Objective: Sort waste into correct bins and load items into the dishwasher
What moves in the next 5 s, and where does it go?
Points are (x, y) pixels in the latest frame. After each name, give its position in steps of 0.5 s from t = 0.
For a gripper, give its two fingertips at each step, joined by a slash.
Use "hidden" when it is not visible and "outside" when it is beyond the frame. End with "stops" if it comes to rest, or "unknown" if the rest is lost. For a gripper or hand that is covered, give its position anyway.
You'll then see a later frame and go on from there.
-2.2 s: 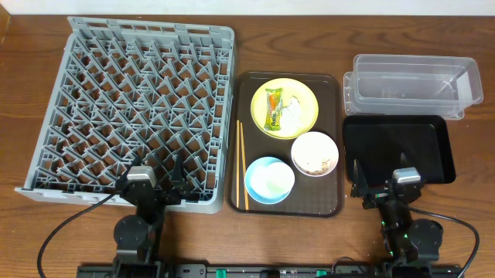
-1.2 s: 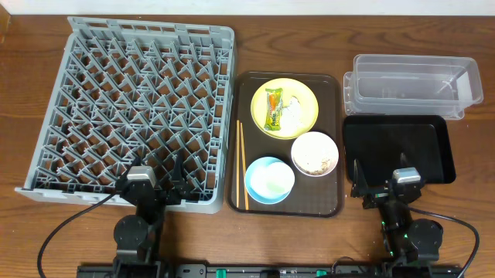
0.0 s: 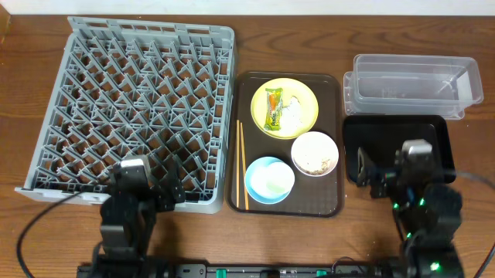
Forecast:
crumpled white napkin: (292, 115) (292, 115) (292, 115) (299, 106) (317, 84) (335, 61) (367, 80) (387, 90) (389, 87) stops
green and orange snack wrapper: (273, 109) (273, 109) (273, 109) (274, 108) (278, 107) (281, 105) stops
robot's right gripper: (361, 148)/(403, 146) (353, 112)/(393, 113) (306, 93)/(336, 88) (287, 110)/(314, 108) (296, 120)/(299, 120) (350, 70)/(350, 70) (401, 73)/(418, 82) (345, 58)/(371, 64) (284, 106)/(311, 93) (275, 118)/(296, 107) (288, 115)/(288, 115)

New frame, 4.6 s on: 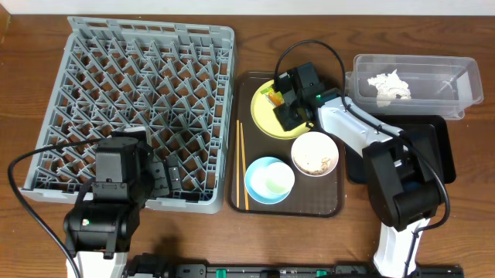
green and orange snack wrapper: (281, 105) (284, 105) (361, 93) (386, 90) hidden (384, 92) stops
pale pink bowl: (315, 154) (315, 154) (315, 154) (315, 154) (315, 154) (315, 154) (315, 154) (320, 156) (334, 151) (349, 146) (364, 140)
robot's right gripper: (279, 117)/(294, 109) (289, 111)/(289, 111) (382, 74)/(382, 74) (393, 69)/(406, 89) (351, 101)/(374, 104) (313, 158)/(329, 153) (303, 180)/(315, 171) (311, 183)/(318, 178) (312, 176)/(313, 176) (311, 165)/(311, 165) (343, 138)/(343, 138)

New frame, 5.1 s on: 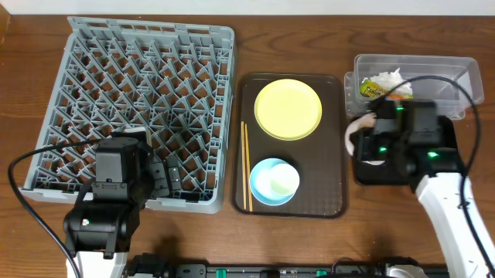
pale pink bowl: (367, 139) (378, 141) (388, 143) (418, 137) (422, 139) (385, 130) (335, 112) (302, 104) (280, 103) stops
rice food scraps: hidden hidden (397, 157) (405, 159) (418, 161) stops
robot's right gripper: (352, 137)/(352, 137) (371, 141)/(371, 141) (393, 131)/(393, 131) (432, 129)/(432, 129) (437, 130)/(437, 130) (401, 122)/(401, 122) (334, 107)/(334, 107) (280, 116)/(280, 116) (277, 121)/(285, 116) (292, 151)/(304, 146) (293, 173)/(299, 172)

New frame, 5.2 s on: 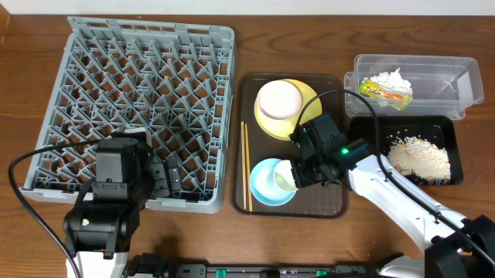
white cup: (282, 177) (279, 154) (279, 124) (278, 112) (275, 116) (272, 120) (273, 120) (259, 107) (202, 116) (154, 140) (149, 153)
robot's left gripper: (132, 169)/(174, 164) (133, 162)/(174, 153) (205, 126)/(229, 118) (252, 119)/(258, 116) (272, 121)/(276, 122) (273, 121)/(277, 122) (273, 121)/(276, 122) (259, 107)/(264, 113) (191, 121)/(207, 114) (129, 156)/(155, 143) (134, 162)/(158, 150)
robot's right gripper: (295, 174)/(295, 174) (289, 143)/(289, 143) (290, 108)/(290, 108) (286, 107)/(286, 107) (284, 113)/(284, 113) (280, 116)/(280, 116) (280, 117)/(281, 116) (283, 121)/(286, 120) (306, 118)/(310, 118) (319, 143)/(328, 142) (316, 145)/(325, 144)

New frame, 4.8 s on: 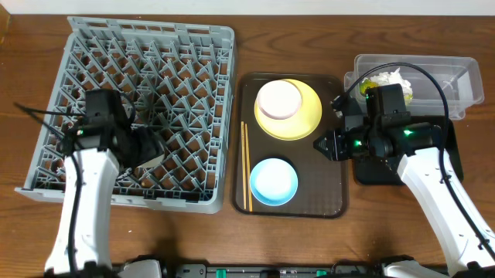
white cup: (148, 151) (152, 157) (159, 157) stops
light blue bowl: (273, 181) (273, 181) (273, 181) (273, 181) (273, 181) (273, 181) (272, 179) (235, 135) (193, 94) (178, 89) (172, 96)
robot's left gripper: (130, 160)/(155, 148) (136, 166)/(160, 154) (126, 159)/(158, 144) (172, 149)/(208, 143) (256, 159)/(289, 177) (282, 189)/(297, 201) (287, 194)/(288, 194) (253, 132)/(254, 132) (193, 87)/(194, 87) (170, 79)/(170, 78) (166, 82)/(166, 82)
robot's right gripper: (316, 145)/(325, 144) (316, 145)/(326, 144) (319, 143)/(334, 142) (348, 146)/(370, 148) (368, 151)/(398, 160) (374, 151)/(404, 163) stops

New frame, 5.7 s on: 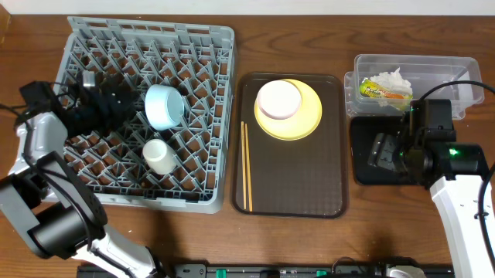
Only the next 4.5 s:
pale pink bowl: (278, 100) (278, 100) (278, 100) (278, 100) (278, 100) hidden hidden (219, 55) (204, 58) (194, 65)
robot's left gripper: (134, 106)/(137, 94) (130, 100)/(154, 88) (215, 85)/(250, 92) (276, 89)/(305, 107) (284, 113)/(297, 122) (284, 117)/(292, 123) (290, 105)/(291, 106) (241, 58)/(242, 58) (200, 55)/(200, 55) (192, 57)/(192, 57)

